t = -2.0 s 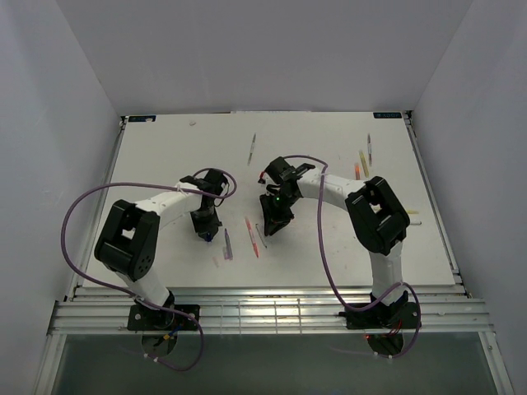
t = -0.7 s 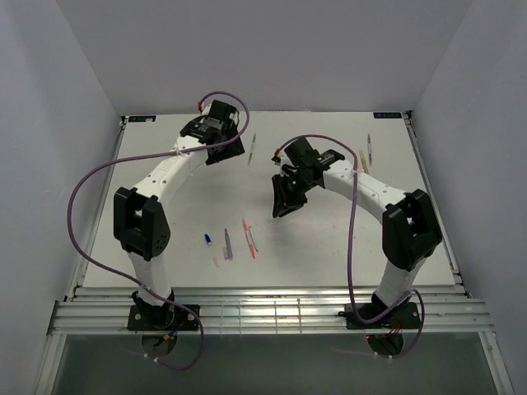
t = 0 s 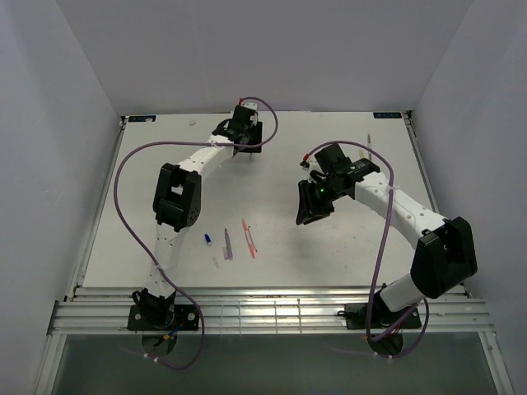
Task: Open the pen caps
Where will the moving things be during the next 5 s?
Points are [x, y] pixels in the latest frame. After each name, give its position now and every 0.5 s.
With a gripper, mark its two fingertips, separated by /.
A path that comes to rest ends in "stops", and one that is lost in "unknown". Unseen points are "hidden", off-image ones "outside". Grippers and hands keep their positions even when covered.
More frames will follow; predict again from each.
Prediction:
green pen: [252, 149] hidden hidden [253, 142] [259, 178] [260, 196] [260, 198] [261, 200] [262, 202] [261, 202] [262, 191]
clear pen cap: [249, 160] hidden hidden [249, 154] [253, 192] [254, 212] [254, 214] [256, 219] [257, 221] hidden hidden
robot's left gripper: [245, 148]/[258, 148] [248, 156]/[257, 157] [250, 156]/[252, 156] [252, 149]/[253, 149] [259, 194]/[259, 194] [260, 202]/[260, 201] [260, 206]/[260, 206] [255, 211]/[260, 209] [252, 222]/[259, 219] [257, 222]/[261, 220] [259, 222]/[260, 222]
robot's right gripper: [297, 222]/[303, 222] [306, 230]/[311, 229] [309, 232]/[314, 232] [304, 230]/[313, 231] [285, 206]/[294, 208] [268, 198]/[274, 202] [258, 191]/[264, 197] [253, 199]/[254, 200] stops

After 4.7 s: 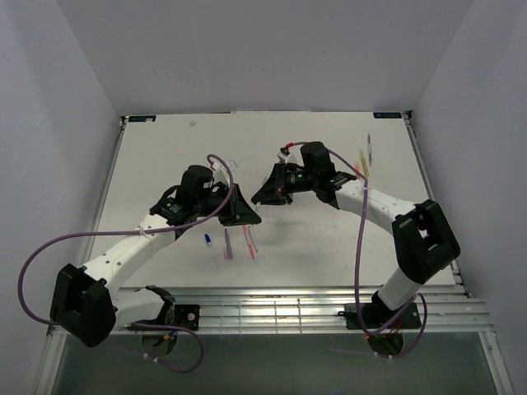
green pen: [260, 202] [263, 182] [265, 163] [277, 211] [278, 234] [273, 232] [271, 230] stops
clear pen cap: hidden hidden hidden [222, 226] [216, 225] [210, 224] [208, 225] stops
robot's left gripper: [260, 221]/[261, 220] [256, 219]/[257, 218] [249, 238]/[250, 237] [228, 223]/[230, 223] [216, 227]/[218, 226] [210, 223]/[212, 223] [210, 225]/[212, 225] [204, 227]/[214, 223] [204, 213]/[215, 209] [216, 202]/[227, 197] [224, 212]/[235, 208]
robot's right gripper: [252, 199]/[252, 200] [247, 195]/[248, 196] [258, 148]/[258, 149] [275, 227]/[277, 227] [274, 238]/[276, 238] [270, 231]/[272, 231] [269, 230]/[272, 230] [268, 231]/[271, 231] [264, 223]/[272, 224] [321, 156]/[330, 158] [357, 167]/[365, 171]

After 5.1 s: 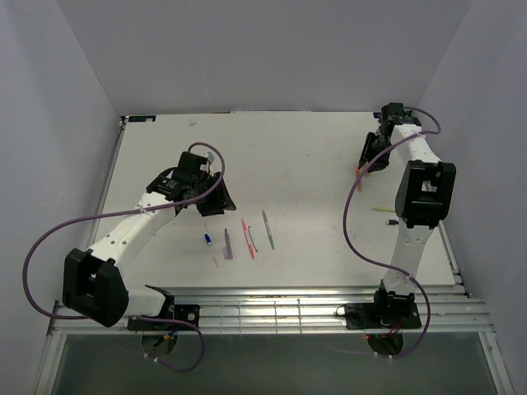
orange highlighter: [358, 177] [358, 177] [354, 178] [345, 176] [298, 199] [272, 206] [264, 211] [261, 212] [259, 211] [253, 227] [264, 231]
orange cap: [357, 167] [357, 167] hidden [342, 166] [294, 187] [267, 195] [259, 199] [255, 201] [251, 200] [241, 188] [224, 190]
robot's left gripper: [225, 211]/[236, 207] [225, 210]/[236, 207] [225, 210]/[236, 206] [229, 202]/[240, 199] [254, 197]/[263, 190] [259, 197]/[268, 189] [262, 198]/[266, 195] [261, 200]/[262, 199] [254, 203]/[256, 201] [246, 191]/[248, 190] [225, 188]/[227, 187]
robot's right gripper: [359, 169]/[368, 172] [359, 178]/[366, 181] [359, 183]/[361, 184] [344, 184]/[346, 184] [291, 209]/[292, 209] [271, 210]/[272, 210] [263, 212]/[264, 212] [261, 216]/[262, 216] [262, 217]/[263, 216] [257, 230]/[258, 230] [262, 229]/[263, 229]

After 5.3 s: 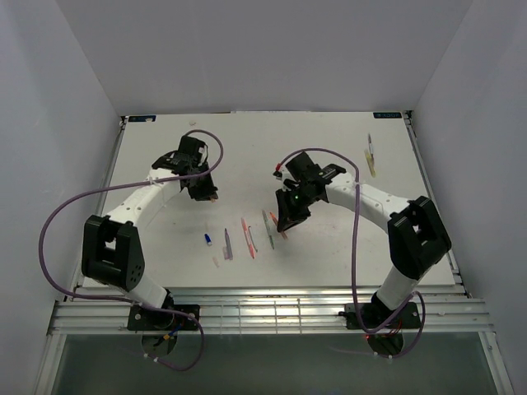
orange cap: [212, 199] [212, 207] [212, 212] stops
yellow highlighter: [370, 163] [370, 163] [370, 163] [370, 163] [370, 163] [370, 163] [370, 163] [371, 163] [372, 163] [363, 163] [325, 166]
robot's left gripper: [214, 198]/[217, 197] [211, 210]/[214, 209] [212, 212]/[214, 211] [211, 214]/[216, 213] [209, 215]/[217, 213] [212, 192]/[223, 189] [228, 193]/[238, 190] [232, 195]/[242, 191] [233, 196]/[242, 192] [233, 198]/[242, 194] [232, 202]/[241, 198]
robot's right gripper: [279, 229]/[281, 229] [286, 235]/[288, 234] [284, 233]/[286, 232] [284, 233]/[285, 233] [282, 233]/[285, 233] [282, 191]/[293, 190] [358, 136]/[371, 141] [371, 156]/[384, 161] [368, 170]/[380, 173] [369, 172]/[375, 172] [352, 167]/[352, 167]

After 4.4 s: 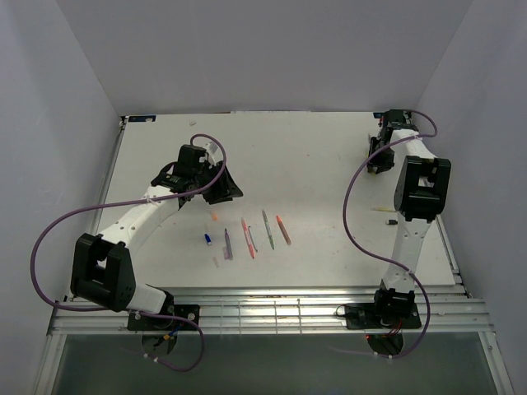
yellow highlighter: [373, 162] [336, 165] [299, 168] [278, 189] [273, 196] [287, 191] [320, 173] [295, 186] [275, 197] [268, 199] [266, 201]
pale yellow cap: hidden hidden [296, 158] [273, 180] [267, 186] [282, 180] [319, 162] [290, 175] [267, 186] [261, 188] [260, 190]
grey-purple pen: [371, 149] [375, 149] [380, 149] [386, 150] [392, 150] [397, 151] stops
robot's left gripper: [233, 198]/[242, 194] [233, 199]/[242, 195] [231, 204]/[240, 199] [241, 197]/[250, 190] [243, 197]/[252, 189] [242, 186]/[251, 178] [239, 191]/[249, 183] [247, 183]/[256, 175] [256, 190]/[265, 182] [261, 191]/[270, 183] [266, 190]/[268, 188]
robot's right gripper: [369, 171]/[376, 173] [362, 170]/[363, 170] [302, 178]/[303, 178] [276, 215]/[277, 215] [277, 217]/[278, 216] [274, 207]/[275, 207] [324, 182]/[325, 182] [292, 198]/[293, 198] [279, 206]/[280, 206] [271, 205]/[271, 205] [266, 205]/[267, 205]

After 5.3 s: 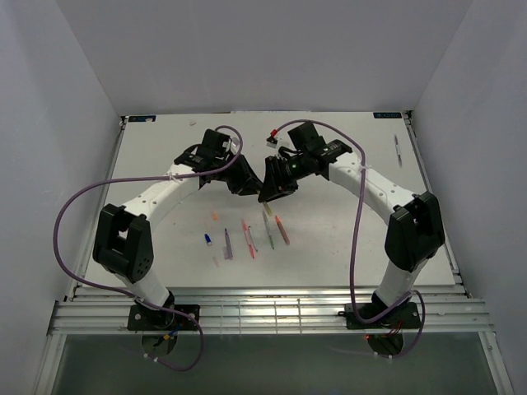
yellow highlighter: [265, 202] [263, 204] [284, 225] [294, 227] [300, 229] [300, 231] [297, 234] stops
pale yellow cap: hidden hidden hidden [211, 198] [202, 203] [197, 210] [200, 212] stops
robot's left gripper: [265, 191]/[267, 190] [262, 194]/[264, 192] [249, 173]/[251, 171] [227, 195]/[229, 194] [193, 207]/[196, 206] [195, 213]/[198, 212] [198, 214]/[203, 212] [196, 216]/[204, 213] [198, 205]/[207, 202] [201, 192]/[211, 189] [210, 192]/[220, 188]
robot's right gripper: [258, 200]/[263, 200] [258, 204]/[259, 204] [280, 228]/[282, 227] [293, 224]/[295, 224] [297, 228]/[299, 228] [296, 230]/[298, 229] [294, 232]/[298, 231] [290, 221]/[295, 220] [301, 165]/[311, 165] [363, 144]/[383, 151] [387, 148]/[408, 156]

